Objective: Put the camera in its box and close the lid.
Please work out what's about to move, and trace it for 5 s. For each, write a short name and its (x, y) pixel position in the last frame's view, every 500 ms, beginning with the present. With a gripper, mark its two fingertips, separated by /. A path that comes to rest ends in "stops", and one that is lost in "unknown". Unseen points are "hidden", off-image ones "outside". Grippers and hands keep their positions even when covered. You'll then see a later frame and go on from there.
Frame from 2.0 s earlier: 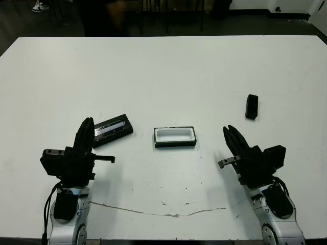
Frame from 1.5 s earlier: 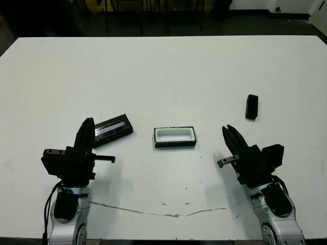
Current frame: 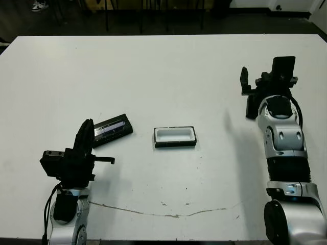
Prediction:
small black camera: (252, 107) hidden (252, 107) (252, 107) (252, 107) (254, 107) (258, 106) (252, 94) (223, 75) (203, 91) (191, 116)
right gripper: (244, 67)/(279, 66) (236, 77)/(272, 79) (229, 94)/(265, 95) (230, 103)/(266, 105) (240, 106)/(266, 108) (247, 108)/(262, 108) (251, 109)/(264, 109) (246, 101)/(258, 100) (224, 88)/(234, 80) (211, 102)/(216, 90) (202, 121)/(201, 108)

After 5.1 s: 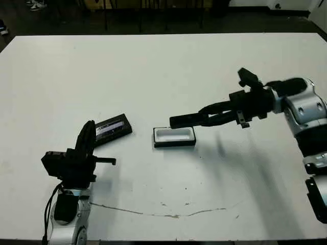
small black camera: (189, 120) (181, 128) (181, 130) (179, 132) (174, 133) stops
left gripper: (89, 121)/(93, 120) (89, 121)/(93, 120) (90, 121)/(94, 120) (90, 121)/(94, 121) (90, 122)/(94, 121) (90, 122)/(94, 121) (90, 122)/(95, 121) (86, 118)/(90, 118) (66, 95)/(74, 99) (74, 64)/(91, 85) (100, 85)/(113, 114)
right gripper: (200, 125)/(198, 112) (193, 130)/(189, 118) (193, 132)/(189, 121) (190, 135)/(187, 124) (186, 136)/(183, 125) (186, 136)/(181, 124) (191, 128)/(186, 108) (200, 116)/(205, 85) (208, 115)/(225, 97) (221, 117)/(227, 109) (221, 116)/(224, 111)

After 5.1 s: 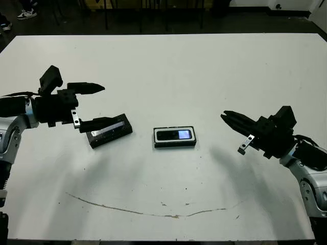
black printed box lid: (109, 131) (109, 131) (109, 131) (109, 131) (115, 129) (121, 127) (127, 126) (144, 125) (159, 125) (163, 127) (165, 128)
left gripper: (105, 89)/(118, 120) (105, 103)/(117, 134) (107, 114)/(119, 143) (103, 120)/(114, 148) (108, 121)/(119, 145) (113, 121)/(123, 142) (118, 122)/(128, 139) (134, 120)/(142, 138) (148, 119)/(155, 137) (152, 121)/(159, 139) (154, 122)/(161, 140)
right gripper: (221, 115)/(224, 112) (222, 115)/(224, 111) (222, 114)/(225, 110) (223, 115)/(225, 111) (223, 116)/(225, 112) (223, 117)/(225, 114) (223, 118)/(225, 115) (224, 120)/(226, 116) (224, 121)/(227, 117) stops

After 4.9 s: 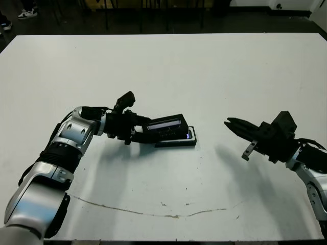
black printed box lid: (165, 128) (165, 131) (171, 133) (177, 134) (179, 135) (177, 135) stops
left gripper: (154, 121)/(161, 138) (154, 126)/(159, 146) (160, 126)/(165, 147) (166, 126)/(170, 147) (167, 126)/(171, 148) (167, 125)/(168, 150) (159, 119)/(162, 144) (138, 104)/(150, 125) (116, 89)/(137, 106) (129, 97)/(147, 110) (151, 111)/(162, 120)
right gripper: (224, 122)/(227, 118) (224, 122)/(227, 119) (225, 122)/(228, 119) (226, 122)/(229, 118) (227, 122)/(229, 118) (226, 123)/(228, 120) (225, 124)/(228, 120) (225, 124)/(227, 120) (224, 124)/(227, 120) (228, 121)/(231, 118) (233, 117)/(237, 114)

